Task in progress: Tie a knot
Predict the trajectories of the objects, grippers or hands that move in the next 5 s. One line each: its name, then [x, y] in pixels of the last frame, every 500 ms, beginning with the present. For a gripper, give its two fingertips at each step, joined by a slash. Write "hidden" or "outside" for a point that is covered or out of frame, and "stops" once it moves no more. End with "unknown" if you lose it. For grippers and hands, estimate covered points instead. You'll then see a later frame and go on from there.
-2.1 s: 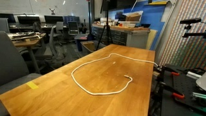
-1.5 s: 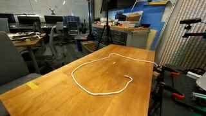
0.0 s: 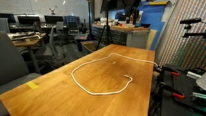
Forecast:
gripper: [134, 25]/[128, 24] [126, 31]/[119, 29] [124, 36]/[116, 34] [126, 46]/[117, 48] [128, 47]/[120, 50] [132, 46]/[124, 50] [130, 44]/[125, 49] [129, 43]/[125, 49] [131, 49]/[127, 52] [125, 52]/[118, 54] [123, 51]/[115, 52]

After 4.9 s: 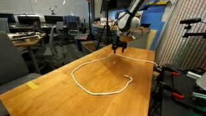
white cable: [108, 74] [108, 74] [108, 74] [108, 74] [108, 74] [108, 74] [107, 74] [107, 74] [104, 74] [101, 74] [103, 75]
gripper: [122, 52]/[115, 54] [123, 52]/[116, 53] [132, 48]/[127, 52] [132, 48]/[129, 51] [133, 53]/[131, 57] [132, 56]/[130, 59] [128, 57]/[126, 59] [126, 57]/[126, 57] [115, 52]/[115, 53] [105, 50]/[105, 50] [111, 56]/[109, 56]

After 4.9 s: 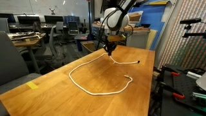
gripper: [110, 55]/[109, 56] [118, 55]/[114, 57] [135, 49]/[130, 55] [132, 52]/[130, 59] [135, 58]/[135, 66] [141, 56]/[141, 62] [150, 51]/[150, 57] [151, 52]/[155, 58] [149, 52]/[155, 57] [142, 55]/[146, 61] [142, 58]/[146, 63]

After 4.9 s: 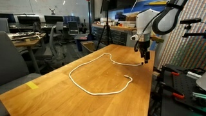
gripper: [142, 58]/[146, 63] [139, 63]/[140, 65] [139, 65]/[139, 65] [134, 67]/[135, 68] [137, 76]/[138, 76] [137, 73]/[141, 75] [141, 63]/[155, 66] [139, 63]/[153, 66] [129, 60]/[142, 64] [130, 63]/[143, 67] [121, 71]/[135, 78]

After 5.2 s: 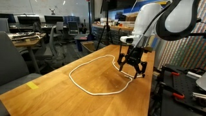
white cable: [105, 76] [105, 76] [105, 76] [106, 74] [106, 72] [108, 69] [113, 65] [118, 64] [120, 65] stops
gripper: [121, 71]/[134, 78] [128, 74]/[142, 80] [125, 82]/[134, 86] [126, 84]/[129, 85] [126, 79]/[127, 80] [130, 59]/[131, 60] [140, 51]/[140, 52] [150, 51]/[150, 51] [149, 52]/[149, 54] [138, 59]/[143, 64] [135, 68]/[143, 74]

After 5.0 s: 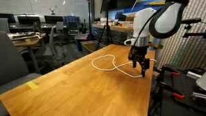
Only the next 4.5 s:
gripper: [135, 68]/[143, 74] [132, 73]/[139, 79] [128, 77]/[130, 81] [127, 78]/[127, 78] [119, 57]/[119, 57] [119, 40]/[119, 41] [121, 45]/[124, 49] [132, 56]/[140, 59] [136, 58]/[144, 60] [140, 58]/[151, 60]

